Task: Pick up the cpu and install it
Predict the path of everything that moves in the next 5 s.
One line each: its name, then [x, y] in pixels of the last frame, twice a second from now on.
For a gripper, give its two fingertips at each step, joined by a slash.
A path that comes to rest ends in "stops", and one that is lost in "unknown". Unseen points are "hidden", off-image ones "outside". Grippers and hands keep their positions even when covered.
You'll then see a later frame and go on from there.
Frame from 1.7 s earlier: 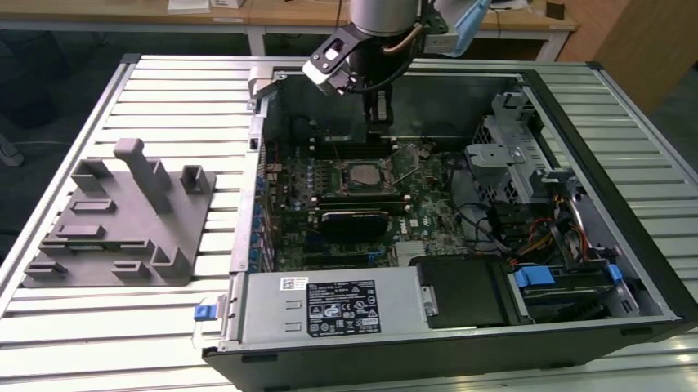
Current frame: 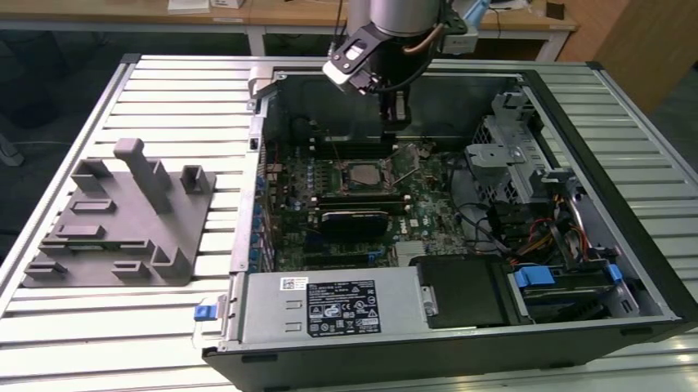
gripper: [387, 141]/[387, 141] [392, 141]/[392, 141] [396, 142]/[396, 141] [405, 142]/[405, 142] [411, 143]/[411, 143] [417, 145]/[417, 145] [421, 147]/[420, 147] [424, 149]/[424, 149] [428, 151]/[428, 151] stops

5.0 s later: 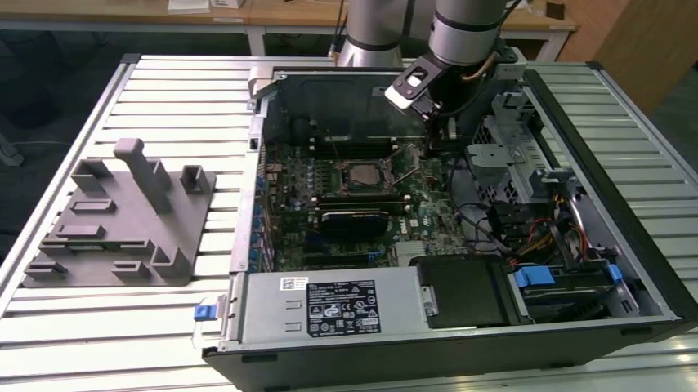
metal CPU socket retention frame: [404, 163] [404, 163] [403, 163] [402, 162] [396, 162] [390, 161] [383, 164] [377, 168] [370, 172] [365, 175] [365, 175]
gripper: [430, 156]/[430, 155] [429, 157]/[429, 157] [429, 157]/[429, 157] [424, 157]/[424, 157] [416, 157]/[416, 157] [409, 157]/[409, 157] [401, 157]/[401, 157] [394, 157]/[394, 157] [389, 157]/[388, 157] stops

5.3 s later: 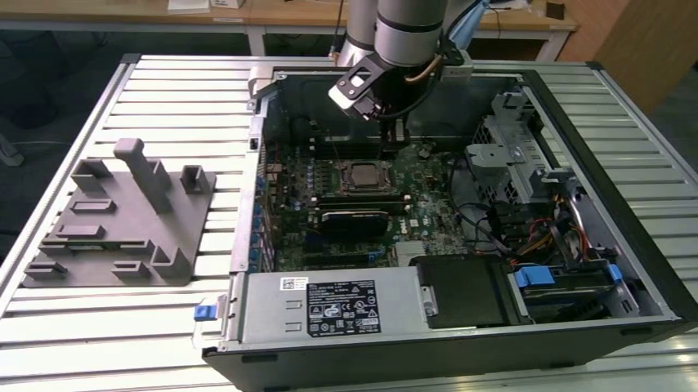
gripper: [385, 158]/[385, 158] [384, 158]/[384, 158] [380, 159]/[380, 158] [374, 159]/[374, 159] [369, 160]/[369, 160] stops

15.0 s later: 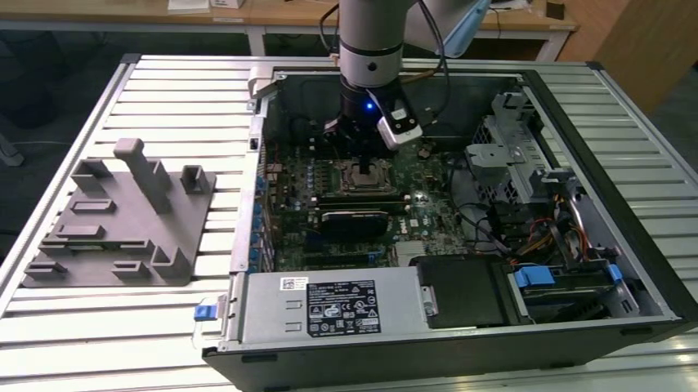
gripper: [363, 170]/[363, 170] [363, 170]/[363, 170] [362, 170]/[362, 170] [356, 171]/[356, 171] [349, 171]/[349, 171] [341, 171]/[341, 171] [334, 171]/[334, 171] [332, 171]/[331, 171] [332, 167]/[331, 167] stops

